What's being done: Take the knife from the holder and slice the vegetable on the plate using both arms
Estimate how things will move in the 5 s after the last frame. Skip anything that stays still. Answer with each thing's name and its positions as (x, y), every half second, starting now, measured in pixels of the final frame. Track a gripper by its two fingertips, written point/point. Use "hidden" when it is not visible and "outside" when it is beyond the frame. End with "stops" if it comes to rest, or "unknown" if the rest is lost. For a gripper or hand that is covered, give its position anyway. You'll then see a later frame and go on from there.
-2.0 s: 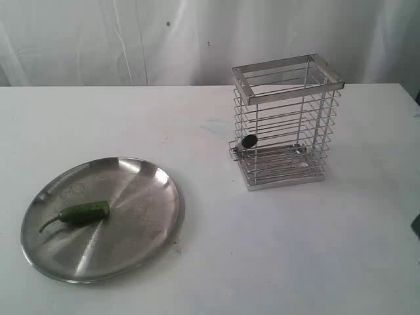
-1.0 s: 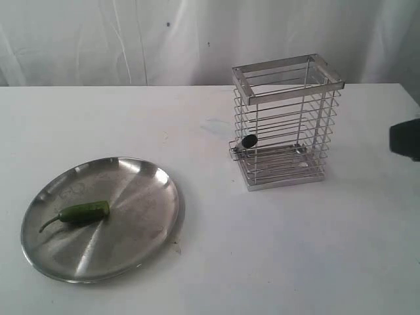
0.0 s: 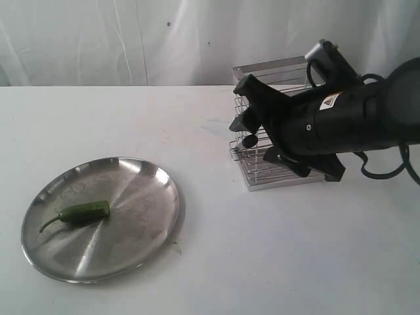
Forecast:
black knife: (245, 144) (245, 144) (245, 144) (239, 145) (223, 143) (226, 133) (224, 117) (192, 110) (171, 113) (145, 125) (107, 105)
wire knife holder: (285, 122) (285, 122) (285, 122) (274, 121) (229, 115) stops
robot's right gripper: (232, 128)/(263, 157) (225, 124)/(250, 148) (224, 137)/(248, 158) (236, 141)/(250, 153) (231, 125)/(243, 130) (233, 117)/(245, 117) (249, 87)/(263, 87) (209, 99)/(225, 93) (204, 92)/(220, 86) (159, 112)/(175, 105) (152, 102)/(169, 96)

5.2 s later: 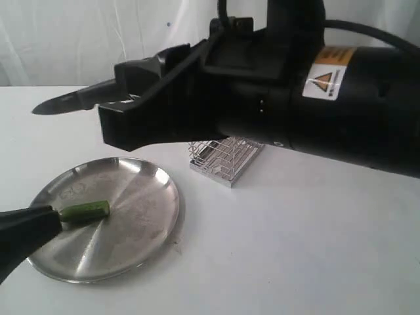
black knife: (92, 96) (73, 109) (79, 135) (76, 136) (80, 133) (106, 146) (125, 187) (130, 190) (135, 158) (136, 144) (135, 142)
robot's left gripper: (53, 220)/(60, 225) (84, 140)/(94, 142) (81, 140)/(91, 142) (82, 140)/(92, 142) (85, 154)/(94, 156) (85, 155)/(95, 157) (85, 157)/(95, 160) (75, 196)/(100, 223) (80, 174)/(100, 206) (46, 177)/(82, 190) (63, 177)/(84, 193)
robot's right gripper: (117, 78)/(138, 73) (98, 95)/(120, 89) (117, 167)/(136, 157) (121, 186)/(140, 175) (107, 160)/(126, 152) (135, 148)/(152, 142) (155, 215)/(169, 208) (155, 188)/(169, 184) (154, 176)/(168, 173) (154, 162)/(168, 160) (154, 162)/(168, 159)

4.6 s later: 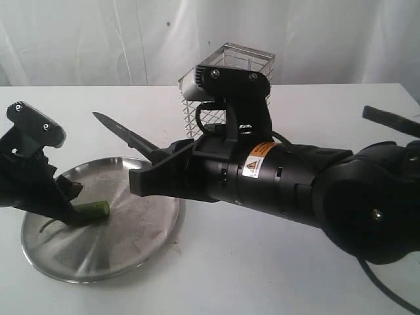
black knife: (136, 142) (135, 142) (135, 140) (135, 140) (135, 140) (135, 141) (134, 149) (140, 160) (150, 169) (141, 192) (123, 214)
green chili pepper: (81, 213) (81, 213) (81, 213) (81, 213) (81, 213) (81, 213) (81, 212) (78, 219) (76, 228) stops
robot's left gripper: (54, 172)/(85, 188) (67, 160)/(88, 175) (164, 42)/(175, 46) (67, 194)/(73, 231) (82, 195)/(83, 228) (82, 190)/(84, 222) (86, 200)/(91, 221) (68, 219)/(91, 231) (52, 182)/(83, 193) (33, 163)/(67, 174) (37, 182)/(71, 191)
robot's right gripper: (154, 162)/(168, 159) (154, 162)/(168, 159) (153, 161)/(168, 158) (153, 159)/(168, 156) (154, 159)/(168, 156) (154, 161)/(168, 158) (154, 162)/(168, 159) (160, 184)/(174, 177) (170, 179)/(183, 173) (148, 220)/(161, 211) (132, 226)/(144, 216)

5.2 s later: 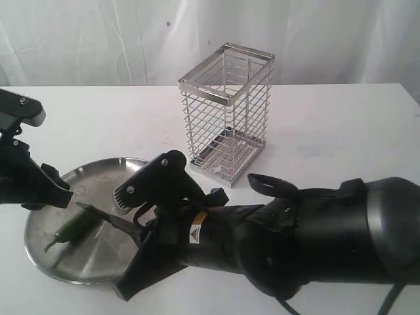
black knife: (116, 222) (115, 219) (117, 216) (117, 210) (115, 197) (113, 189) (109, 186) (111, 192) (114, 202) (125, 207) (125, 206)
green chili pepper: (75, 226) (72, 223) (71, 220) (71, 215) (76, 208) (77, 205) (78, 205) (79, 205) (81, 209) (77, 227) (77, 227)
robot's left gripper: (38, 182)/(72, 190) (39, 178)/(73, 186) (37, 182)/(67, 198) (62, 207)/(77, 234) (75, 198)/(86, 228) (69, 177)/(85, 206) (67, 185)/(79, 212) (72, 204)/(80, 224) (73, 224)/(87, 235) (63, 219)/(89, 235) (54, 181)/(82, 198)
robot's right gripper: (137, 242)/(149, 232) (137, 241)/(149, 231) (136, 237)/(148, 227) (135, 233)/(148, 224) (131, 221)/(144, 212) (127, 208)/(140, 200) (126, 206)/(140, 197) (126, 206)/(140, 197) (129, 218)/(142, 208) (141, 221)/(152, 210) (141, 220)/(152, 209)

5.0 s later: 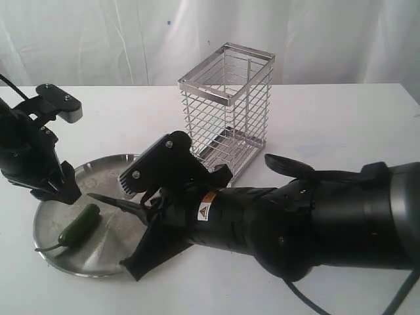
black knife: (125, 206) (115, 212) (113, 216) (111, 215) (109, 215) (109, 215) (109, 215) (115, 222) (114, 223) (111, 222) (108, 220)
robot's left gripper: (54, 181)/(82, 198) (54, 178)/(83, 195) (56, 176)/(84, 192) (59, 170)/(86, 184) (69, 172)/(87, 181) (82, 186)/(85, 187) (100, 197)/(103, 198) (101, 216)/(103, 217) (94, 171)/(96, 172) (81, 188)/(83, 189) (88, 205)/(90, 206)
robot's right gripper: (141, 220)/(152, 209) (133, 225)/(144, 213) (135, 234)/(146, 223) (135, 233)/(146, 222) (138, 240)/(148, 229) (138, 240)/(148, 229) (138, 240)/(148, 229) (143, 255)/(153, 243) (141, 251)/(152, 239) (144, 258)/(153, 247) (137, 252)/(147, 241)

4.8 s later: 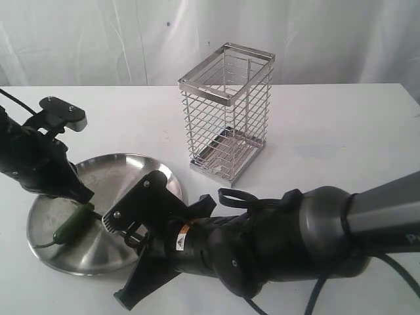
black knife: (108, 220) (108, 220) (103, 225) (98, 229) (94, 233) (94, 233) (94, 233) (98, 236) (107, 232) (108, 224) (108, 224)
green chili pepper: (72, 225) (72, 226) (65, 232) (58, 237) (52, 242) (51, 242) (51, 242) (51, 237) (62, 231) (68, 227) (68, 227)
robot's left gripper: (83, 191)/(85, 192) (101, 209)/(103, 210) (104, 191)/(105, 192) (57, 230)/(74, 240) (59, 218)/(77, 228) (61, 212)/(77, 221) (69, 212)/(72, 213) (72, 221)/(81, 226) (56, 202)/(77, 213) (60, 189)/(75, 194) (64, 199)/(66, 199)
robot's right gripper: (138, 253)/(148, 242) (137, 253)/(147, 241) (139, 258)/(149, 247) (126, 256)/(136, 244) (118, 255)/(127, 244) (119, 259)/(128, 247) (119, 259)/(128, 247) (121, 263)/(131, 252) (137, 258)/(146, 247) (138, 251)/(147, 240) (139, 253)/(148, 242)

